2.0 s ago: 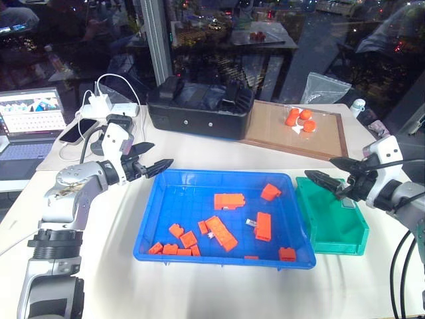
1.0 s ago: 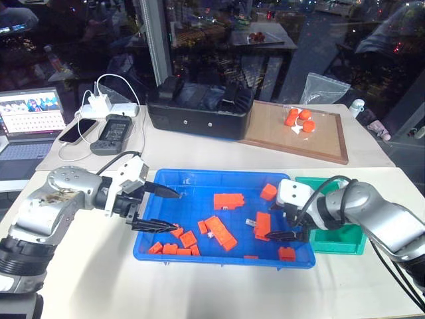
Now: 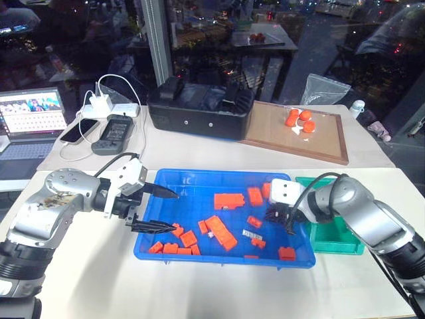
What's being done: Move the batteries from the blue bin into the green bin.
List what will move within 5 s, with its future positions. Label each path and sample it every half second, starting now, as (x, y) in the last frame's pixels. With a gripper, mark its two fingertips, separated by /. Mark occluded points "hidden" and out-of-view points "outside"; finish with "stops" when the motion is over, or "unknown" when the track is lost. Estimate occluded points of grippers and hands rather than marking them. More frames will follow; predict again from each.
white battery: (252, 235) (252, 235) (253, 234) (259, 233) (262, 231) (266, 230) (320, 177) (319, 221) hidden hidden hidden
small orange block: (254, 221) (249, 224) (249, 224) hidden (262, 214) (262, 214) (267, 215) (262, 214) hidden hidden hidden
small orange block: (258, 243) (258, 243) (258, 243) hidden hidden (284, 241) (280, 243) (276, 241) stops
left gripper: (179, 196)/(177, 228) (179, 195)/(179, 227) (180, 195)/(179, 227) (181, 192)/(180, 223) (180, 193)/(181, 225) (182, 194)/(182, 225) (191, 185)/(190, 217) (193, 184)/(192, 215) (185, 188)/(185, 219) (177, 193)/(177, 223) (177, 196)/(176, 227)
right gripper: (267, 209)/(264, 218) (270, 193)/(267, 200) (250, 217)/(247, 238) (246, 223)/(242, 243) (261, 222)/(257, 240) (263, 225)/(260, 232) (317, 172)/(312, 179) (324, 207)/(319, 213) (275, 207)/(268, 220) (226, 207)/(216, 227) (215, 215)/(205, 241)

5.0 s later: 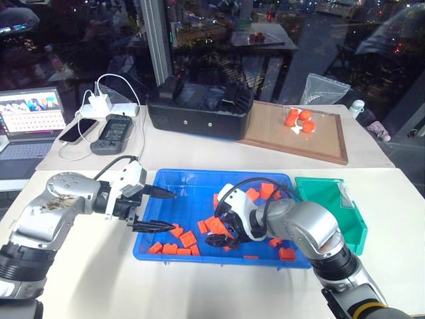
white battery: (217, 233) (216, 235) (216, 235) (217, 234) (220, 228) (222, 223) (235, 210) (275, 214) (314, 219) (322, 220) hidden
long orange block: (220, 231) (230, 208) (252, 221) (254, 217) hidden hidden (254, 217) stops
left gripper: (177, 196)/(176, 227) (178, 199)/(179, 229) (184, 194)/(187, 223) (182, 192)/(186, 221) (179, 192)/(182, 221) (175, 192)/(179, 221) (178, 190)/(181, 219) (180, 190)/(184, 219) (182, 190)/(186, 218) (173, 194)/(179, 222) (168, 195)/(176, 223)
right gripper: (215, 215)/(205, 241) (236, 201)/(226, 219) (256, 210)/(249, 228) (253, 195)/(243, 217) (242, 203)/(234, 220) (231, 212)/(225, 222) (234, 200)/(228, 208) (264, 176)/(254, 192) (294, 152)/(280, 176) (247, 170)/(245, 197) (228, 189)/(228, 206)

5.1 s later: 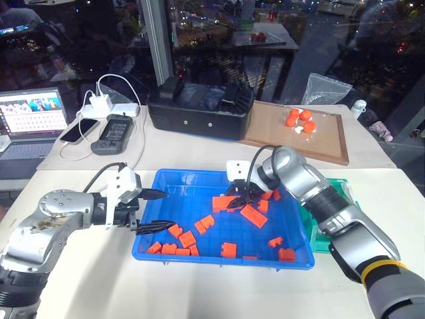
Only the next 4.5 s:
white battery: hidden (217, 202) (211, 202) (211, 202) (211, 202) (222, 210) (233, 218) (231, 217) (230, 215) (259, 178)
long orange block: (228, 203) (252, 197) (262, 244) (264, 245) stops
small orange block: (209, 221) (209, 221) (209, 221) (209, 221) (216, 237) (217, 240) stops
left gripper: (168, 195)/(175, 223) (173, 190)/(180, 217) (179, 189)/(183, 217) (167, 194)/(172, 222) (159, 195)/(166, 224) (163, 194)/(170, 222) (168, 193)/(174, 220) (167, 196)/(174, 223) (167, 197)/(173, 224) (175, 191)/(181, 219)
right gripper: (226, 192)/(226, 207) (252, 185)/(254, 201) (260, 203)/(262, 235) (220, 180)/(209, 202) (208, 195)/(202, 210) (217, 189)/(213, 198) (228, 186)/(225, 195) (230, 199)/(231, 219) (227, 207)/(227, 219) (256, 172)/(253, 180)

